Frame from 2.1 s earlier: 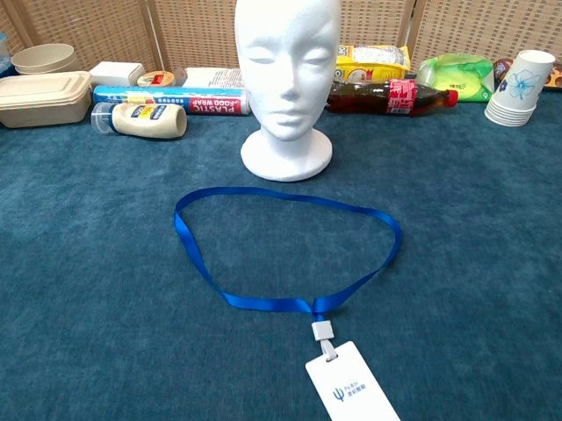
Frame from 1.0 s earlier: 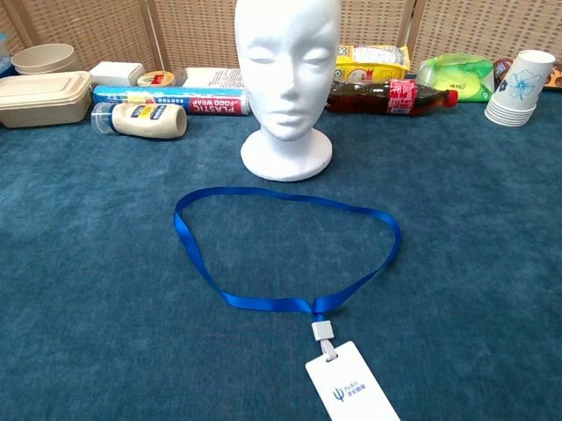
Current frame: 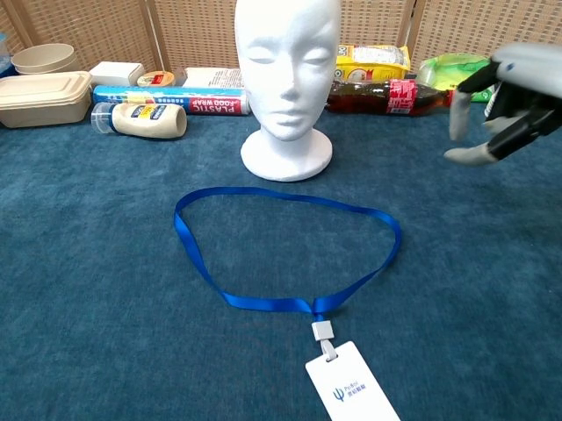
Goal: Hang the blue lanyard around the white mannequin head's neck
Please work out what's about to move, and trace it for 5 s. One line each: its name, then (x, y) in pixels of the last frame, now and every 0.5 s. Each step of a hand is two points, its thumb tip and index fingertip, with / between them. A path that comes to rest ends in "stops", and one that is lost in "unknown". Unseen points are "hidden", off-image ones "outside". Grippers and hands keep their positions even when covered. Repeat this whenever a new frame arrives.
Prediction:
left robot hand: outside outside outside outside outside outside outside outside (44, 195)/(58, 159) (116, 198)/(127, 173) (161, 203)/(170, 180)
right robot hand: (447, 155)/(457, 138) (397, 191)/(407, 176) (384, 209)/(393, 194) (380, 217)/(389, 204) (380, 217)/(389, 208) (381, 217)/(388, 210) (384, 217)/(389, 211) (386, 212)/(387, 206) (386, 209)/(387, 202) (390, 208)/(391, 202) (393, 209)/(394, 203)

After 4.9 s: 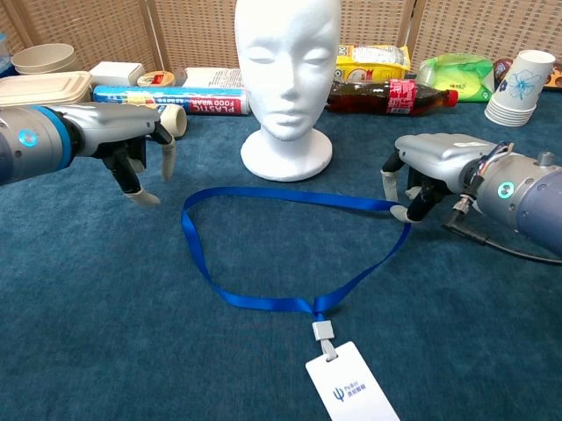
blue lanyard with badge: (302, 286) (303, 286) (304, 286) (305, 286) (306, 287) (306, 287) (303, 285) (298, 278) (281, 246) (264, 155) (274, 105)
left robot hand: (157, 202)/(167, 179) (175, 208)/(183, 186) (191, 205)/(196, 182) (206, 208)/(210, 185) (204, 210)/(208, 189) (204, 203)/(206, 193) (200, 196)/(201, 189) (189, 184)/(190, 177) (157, 146)/(159, 138) (124, 41)/(128, 32) outside
right robot hand: (393, 210)/(393, 203) (394, 209)/(394, 203) (397, 208)/(397, 201) (400, 208)/(400, 202) (402, 210)/(402, 204) (404, 211)/(404, 205) (401, 207)/(401, 200) (390, 193)/(390, 186) (367, 153)/(367, 144) (362, 46)/(361, 34) outside

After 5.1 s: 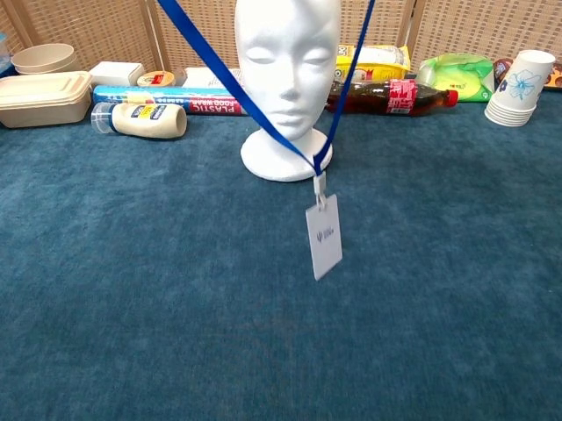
blue lanyard with badge: (277, 98) (292, 73) (293, 68) (292, 70) (292, 73) (296, 78) (321, 155) (331, 160) stops
left robot hand: outside outside outside outside outside outside (216, 13)/(220, 0) (183, 14)/(186, 0) (141, 30)/(149, 0) outside outside

